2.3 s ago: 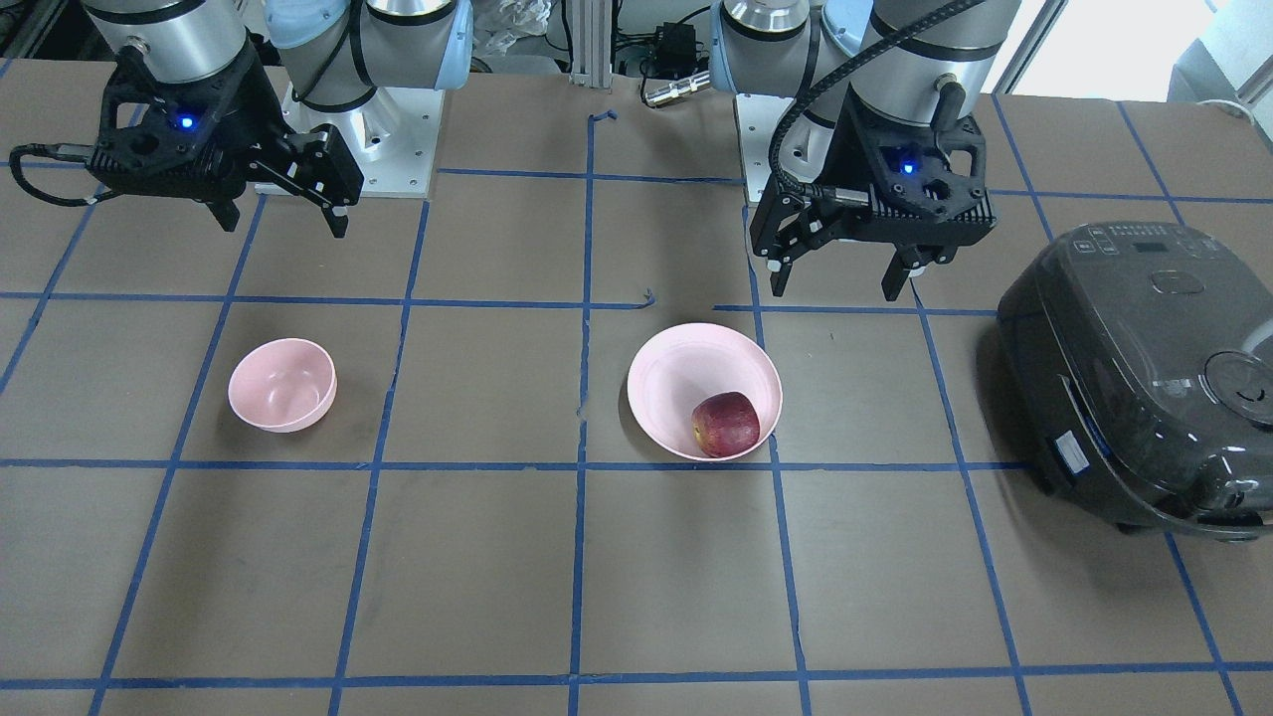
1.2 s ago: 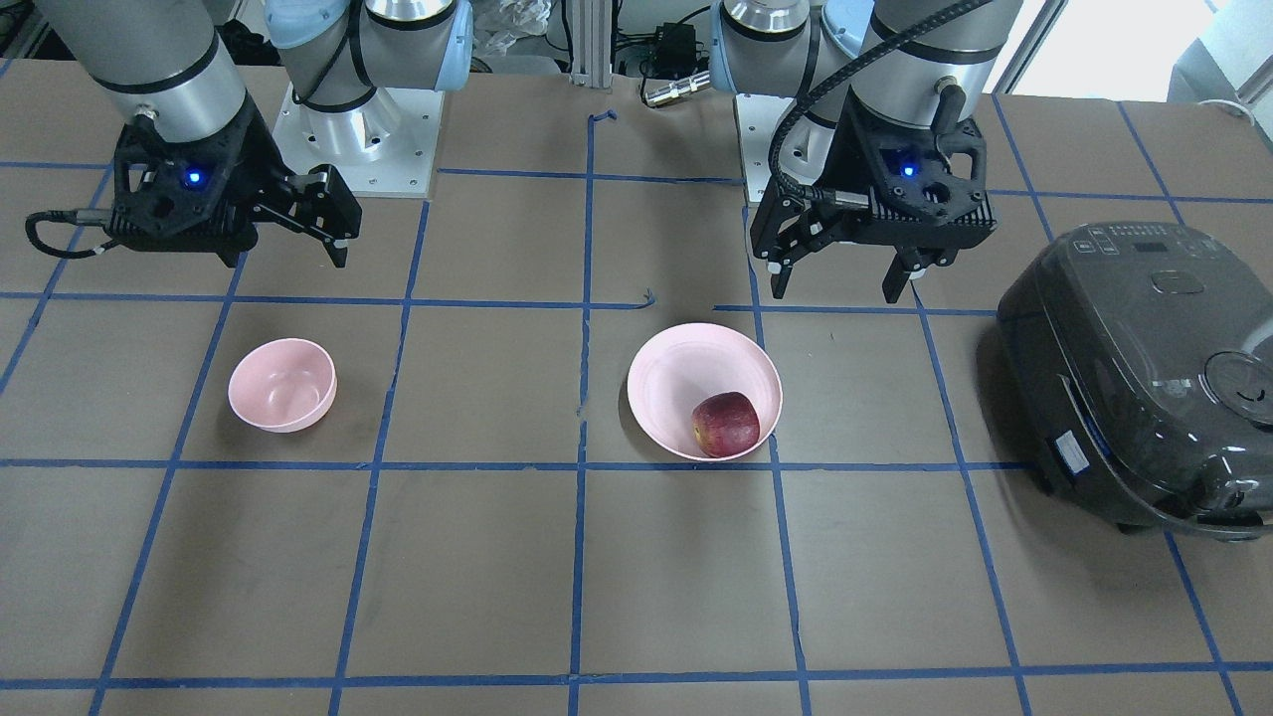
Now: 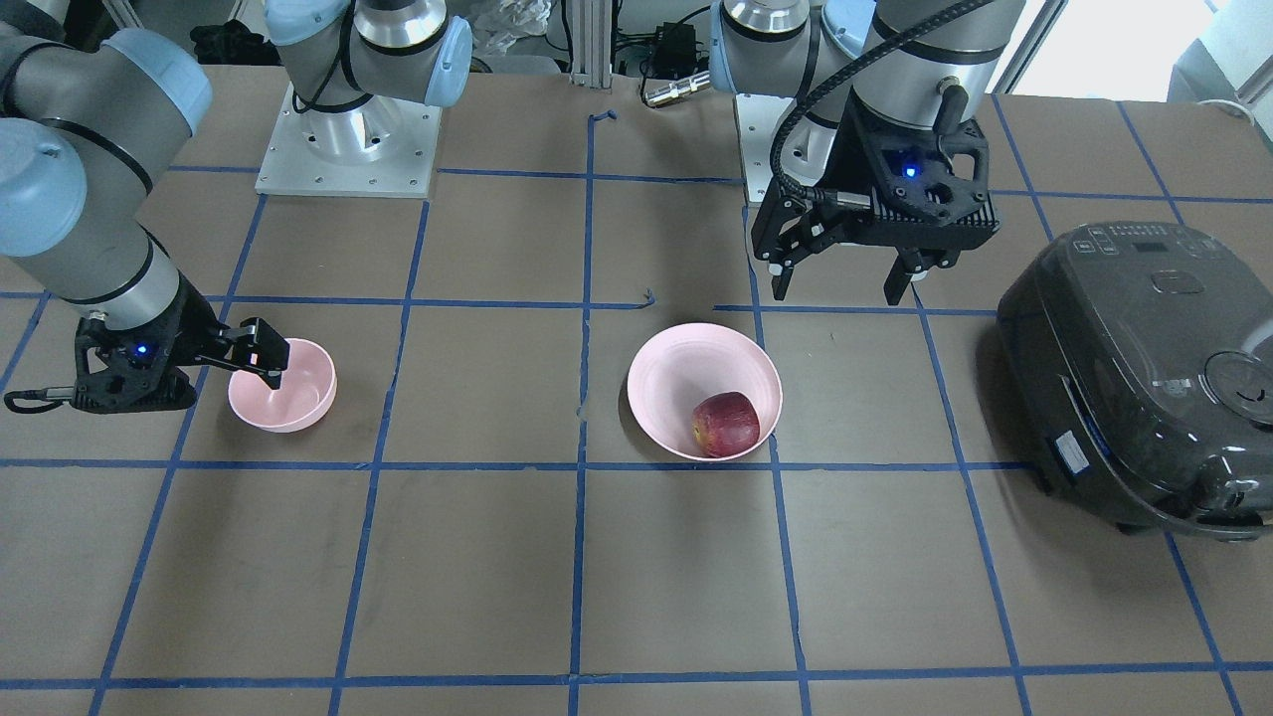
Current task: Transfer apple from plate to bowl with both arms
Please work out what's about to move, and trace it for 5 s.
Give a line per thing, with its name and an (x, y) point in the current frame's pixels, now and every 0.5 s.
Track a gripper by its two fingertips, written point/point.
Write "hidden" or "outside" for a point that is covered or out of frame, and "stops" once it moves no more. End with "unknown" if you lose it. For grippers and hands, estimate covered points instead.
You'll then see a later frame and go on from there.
red apple: (726, 424) (726, 424) (726, 424) (726, 424) (726, 424) (727, 424) (730, 425) (737, 424) (752, 420) (681, 411) (611, 402)
small pink bowl: (282, 386) (282, 386) (282, 386) (283, 387) (284, 389) (312, 389) (402, 387) (459, 390) (463, 402) stops
robot's left gripper: (885, 298)/(783, 294) (878, 305)/(778, 302) (846, 347)/(756, 348) (802, 373)/(726, 382) (770, 398)/(700, 408) (761, 411)/(694, 421) (749, 419)/(697, 427) (761, 415)/(706, 423) (778, 411)/(720, 418) (738, 409)/(679, 414) (647, 396)/(585, 398)
robot's right gripper: (277, 380)/(192, 386) (270, 383)/(188, 391) (263, 380)/(186, 392) (276, 389)/(206, 400) (255, 396)/(239, 398) (245, 395)/(243, 395) (347, 391)/(344, 391) (420, 390)/(418, 390) (426, 393)/(417, 394) (439, 392)/(386, 395) (401, 379)/(322, 380)

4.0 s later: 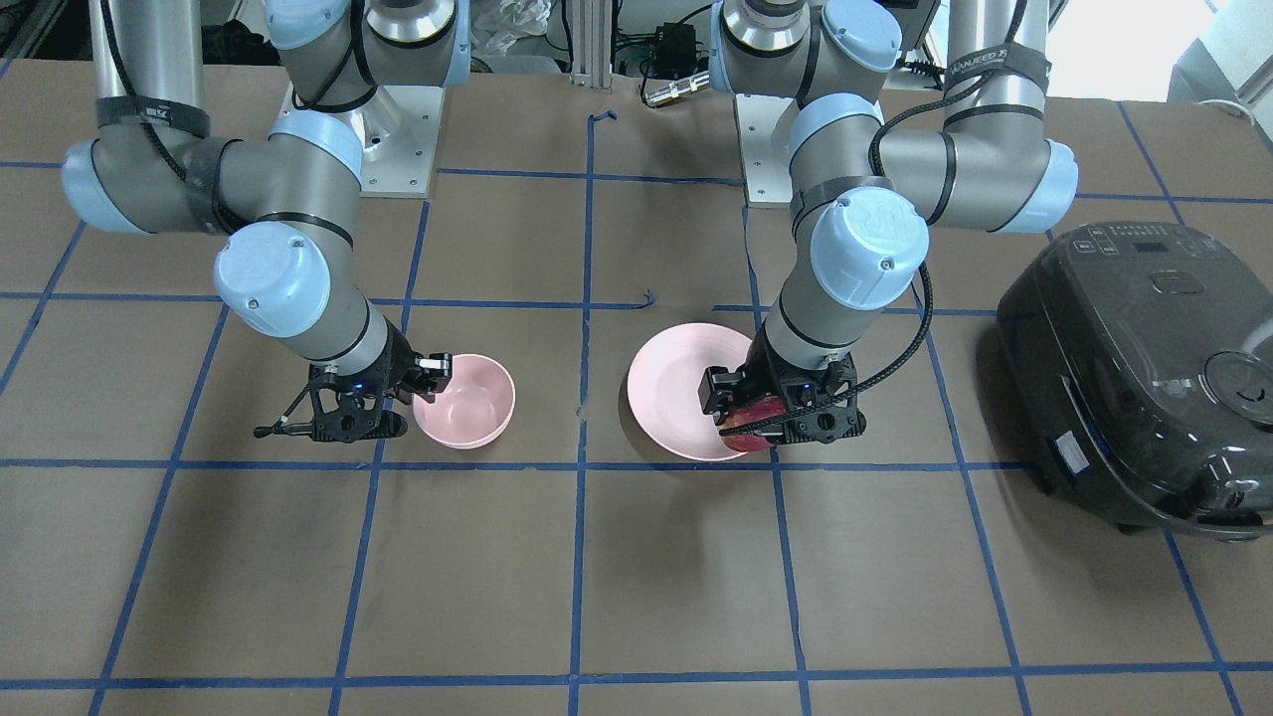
red apple: (752, 420) (681, 411) (611, 402) (541, 396) (476, 398) (463, 398) stops
robot's left gripper: (778, 411)/(720, 418) (738, 409)/(679, 414) (647, 396)/(585, 398) (546, 390)/(482, 389) (498, 392)/(436, 392) (490, 391)/(430, 391) (489, 388)/(425, 388) (494, 381)/(417, 379) (529, 372)/(449, 368) (666, 332)/(581, 323) (843, 249)/(750, 246)
robot's right gripper: (426, 393)/(417, 394) (439, 392)/(386, 395) (401, 379)/(322, 380) (323, 323)/(228, 321) (288, 271)/(181, 268) (279, 267)/(170, 262) (264, 260)/(152, 252) (267, 254)/(154, 248) (274, 245)/(161, 239) (320, 243)/(207, 244) (343, 254)/(231, 257)

